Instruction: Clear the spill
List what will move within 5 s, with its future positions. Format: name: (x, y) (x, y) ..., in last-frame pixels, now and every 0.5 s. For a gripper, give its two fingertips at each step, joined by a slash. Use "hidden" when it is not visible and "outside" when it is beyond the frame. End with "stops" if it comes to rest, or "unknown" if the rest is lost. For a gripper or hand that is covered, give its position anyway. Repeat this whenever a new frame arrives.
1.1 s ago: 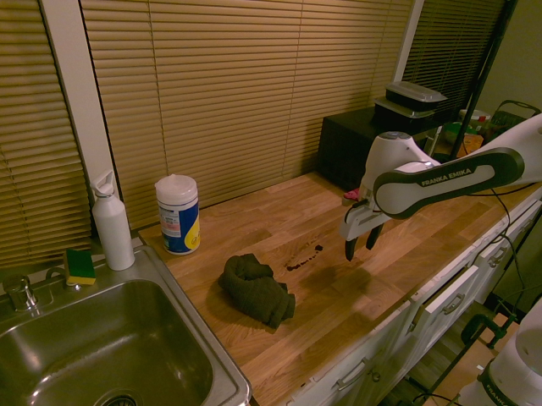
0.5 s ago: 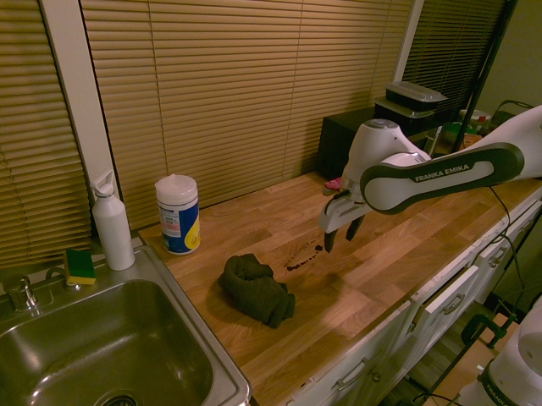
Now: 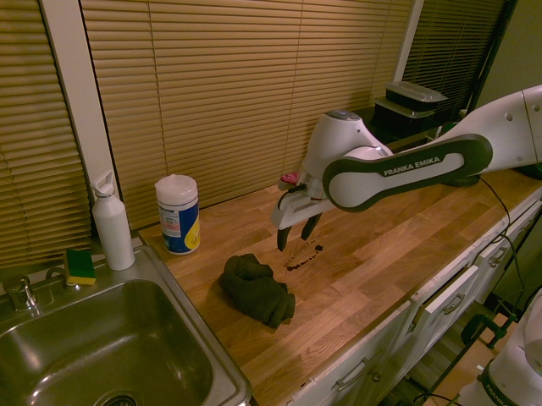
dark green towel: (257, 290) (257, 290) (257, 290) (257, 290) (257, 290) (258, 291) (263, 288) (271, 281) (285, 271) (308, 257) (332, 244)
gripper: (309, 236)/(287, 246) (274, 239)/(250, 251) (254, 258)/(230, 272) (253, 263)/(229, 276) (253, 270)/(230, 284) (252, 274)/(236, 284) (253, 274)/(244, 279) (260, 265)/(256, 268) (280, 253)/(276, 255) (310, 239)/(306, 241) (332, 228)/(328, 230)

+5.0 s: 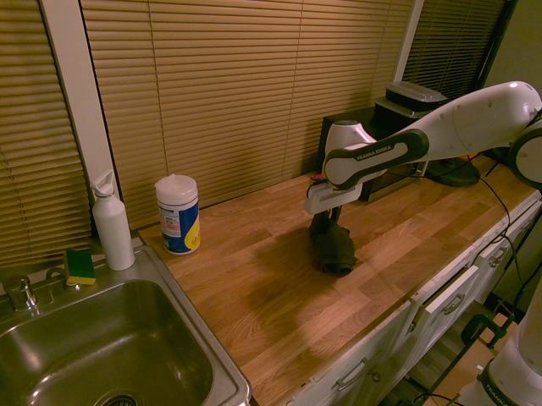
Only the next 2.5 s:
dark green towel: (332, 244) (324, 250) (300, 265) (285, 273) (270, 282) (260, 288)
gripper: (332, 228)/(328, 230) (313, 239)/(309, 241) (283, 258)/(279, 261) (262, 268)/(257, 271) (245, 276)/(240, 280) (241, 277)/(237, 281)

